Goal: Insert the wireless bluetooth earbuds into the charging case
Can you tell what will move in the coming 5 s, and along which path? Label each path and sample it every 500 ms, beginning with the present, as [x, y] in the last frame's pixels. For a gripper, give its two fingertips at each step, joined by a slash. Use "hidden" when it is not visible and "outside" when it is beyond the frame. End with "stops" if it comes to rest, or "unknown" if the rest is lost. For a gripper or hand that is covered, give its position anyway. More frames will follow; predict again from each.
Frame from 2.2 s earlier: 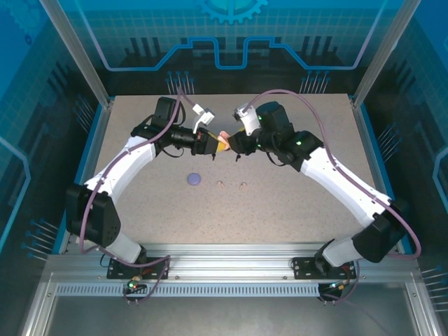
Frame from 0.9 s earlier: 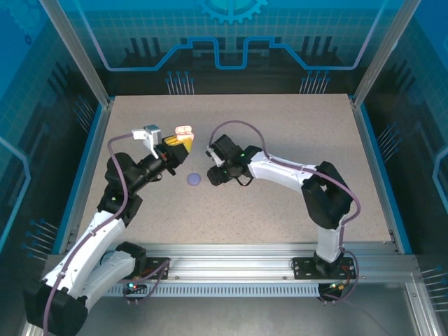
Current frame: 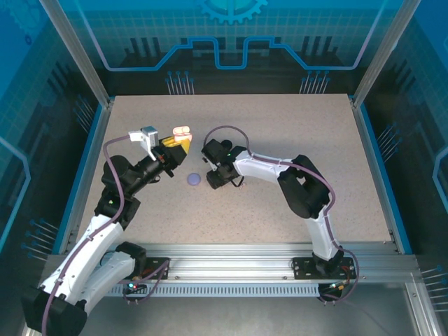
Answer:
pink charging case: [182, 134] [181, 134] [181, 135] [181, 135] [181, 135] [187, 139] [199, 149] [204, 154] [208, 154] [212, 151] [215, 150]
robot's left gripper: [184, 138]/[187, 140] [184, 138]/[187, 140] [184, 138]/[187, 140] [184, 139]/[187, 141] [183, 139]/[187, 141] [189, 143]/[192, 145] [200, 153]/[203, 156] [205, 158]/[208, 161] [210, 157]/[213, 161] [214, 152]/[217, 156] [217, 153]/[220, 157]
robot's right gripper: [215, 183]/[223, 177] [217, 184]/[224, 180] [216, 185]/[223, 181] [217, 184]/[222, 182] [217, 182]/[221, 181] [211, 167]/[215, 166] [224, 146]/[228, 144] [231, 137]/[236, 136] [225, 136]/[230, 134] [212, 150]/[217, 147] [214, 142]/[219, 140]

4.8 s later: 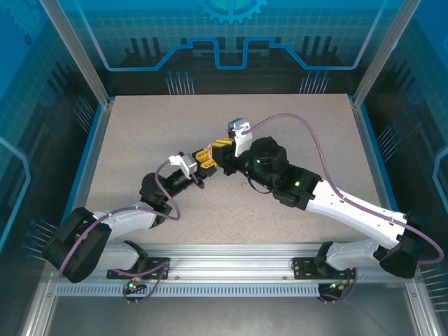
robot's right gripper: [213, 145]/[217, 142] [214, 143]/[218, 141] [214, 147]/[218, 145] [215, 148]/[218, 146] [213, 150]/[218, 148] [213, 134]/[229, 128] [245, 137]/[263, 138] [242, 160]/[259, 165] [238, 165]/[253, 171] [238, 173]/[251, 179] [239, 179]/[249, 183]

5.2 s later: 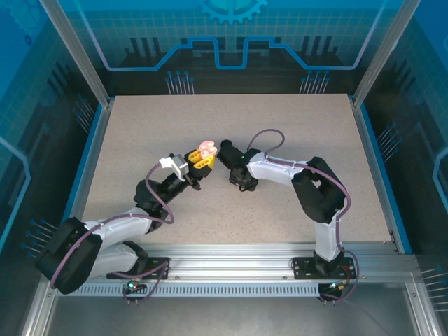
pink charging case: [207, 149] [207, 149] [208, 149] [208, 150] [208, 150] [210, 151] [216, 149] [221, 147] stops
pink earbud: [204, 150] [204, 150] [205, 150] [205, 150] [206, 151] [207, 152] [214, 149] [218, 147] stops
robot's left gripper: [209, 151]/[212, 155] [209, 151]/[212, 155] [209, 152]/[212, 156] [209, 152]/[212, 156] [210, 152]/[213, 156] [211, 153]/[215, 157] [217, 151]/[220, 155] [222, 148]/[225, 152] stops
robot's right gripper: [239, 180]/[248, 184] [240, 181]/[247, 185] [241, 182]/[247, 185] [243, 183]/[247, 185] [242, 176]/[245, 177] [242, 149]/[245, 150] [246, 126]/[250, 126] [228, 137]/[233, 137] [227, 136]/[231, 136] [226, 140]/[230, 139] [224, 140]/[228, 140]

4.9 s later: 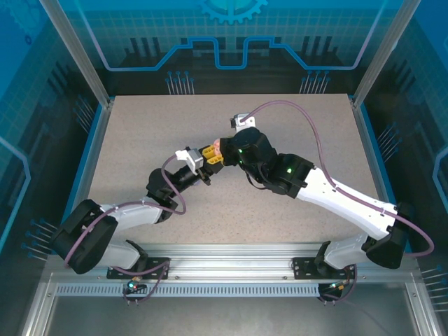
pink charging case: [221, 147] [221, 147] hidden [221, 148] [222, 150] [224, 154] [221, 159] [214, 161] [203, 154] [197, 155] hidden
robot's left gripper: [223, 149]/[226, 153] [223, 149]/[226, 153] [222, 148]/[225, 153] [223, 151]/[226, 155] [223, 153]/[226, 157] [224, 155]/[227, 159] [222, 157]/[224, 161] [216, 166]/[219, 168] [204, 159]/[207, 158] [196, 159]/[198, 157] [196, 163]/[198, 161]
robot's right gripper: [225, 140]/[228, 139] [224, 142]/[228, 142] [221, 137]/[237, 136] [224, 115]/[240, 115] [222, 125]/[228, 125] [220, 139]/[222, 138] [249, 151]/[253, 151] [254, 176]/[266, 178] [247, 184]/[260, 186] stops

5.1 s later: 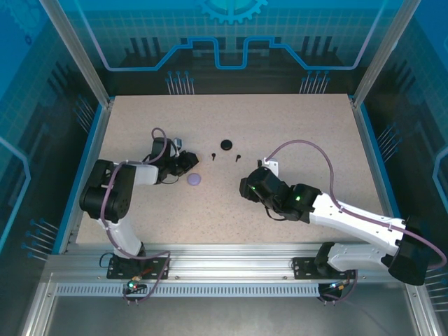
robot's left gripper: [195, 163]/[198, 161] [195, 163]/[197, 161] [190, 164]/[197, 160] [181, 152]/[189, 147] [174, 140]/[186, 135] [176, 147]/[185, 139] [170, 139]/[179, 129] [163, 134]/[167, 124] [163, 131]/[166, 121] [166, 126]/[168, 118] [166, 125]/[168, 116]
robot's right gripper: [245, 183]/[258, 184] [246, 183]/[262, 185] [245, 179]/[263, 180] [247, 176]/[266, 177] [243, 169]/[263, 168] [227, 150]/[248, 151] [216, 139]/[237, 142] [217, 135]/[236, 138] [216, 136]/[234, 134] [219, 142]/[235, 138] [219, 148]/[233, 144]

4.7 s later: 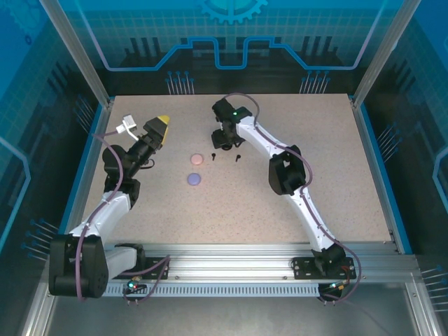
robot's left gripper: [166, 126]/[168, 117] [167, 124]/[169, 116] [170, 126]/[172, 118] [168, 122]/[169, 113] [167, 112]/[163, 105] [185, 128]/[186, 122] [202, 158]/[210, 155] [206, 161]/[213, 158] [216, 162]/[222, 160] [224, 160]/[230, 159] [229, 156]/[233, 155]
robot's right gripper: [219, 145]/[234, 141] [219, 148]/[232, 144] [219, 146]/[228, 144] [217, 139]/[226, 137] [216, 135]/[225, 133] [227, 147]/[238, 148] [240, 157]/[250, 163] [231, 150]/[238, 159] stops

